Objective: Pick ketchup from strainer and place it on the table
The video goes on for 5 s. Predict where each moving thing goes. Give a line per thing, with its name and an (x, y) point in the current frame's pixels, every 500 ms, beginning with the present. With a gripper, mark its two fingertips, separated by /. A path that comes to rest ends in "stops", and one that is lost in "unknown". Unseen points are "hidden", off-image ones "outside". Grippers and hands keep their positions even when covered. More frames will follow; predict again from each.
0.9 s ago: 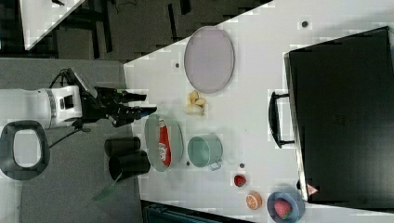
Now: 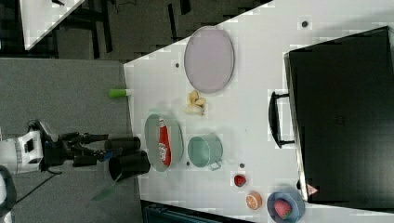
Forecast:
red ketchup bottle: (164, 144) (164, 144) (164, 144) (164, 144) (164, 143) (163, 142) (157, 143) (137, 147) (141, 126) (151, 98) (169, 79)
black two-finger gripper: (108, 137)/(111, 155) (121, 160)/(118, 158) (140, 159)/(136, 158) (159, 159)/(154, 158) (167, 158)/(161, 157) (169, 156)/(163, 155) (165, 157)/(160, 155) (145, 162)/(139, 160) (149, 143)/(143, 141) (159, 119)/(152, 116) (176, 102)/(169, 98)

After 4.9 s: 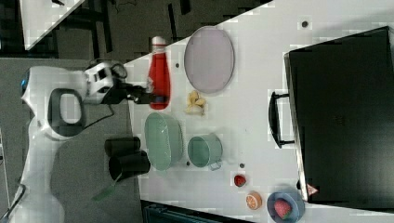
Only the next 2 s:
red ketchup bottle: (159, 77) (200, 85) (219, 93) (230, 102) (237, 108)
black two-finger gripper: (167, 100)/(159, 97) (205, 107)/(197, 104) (225, 115)/(217, 111) (238, 123)/(230, 119) (247, 128)/(238, 124)

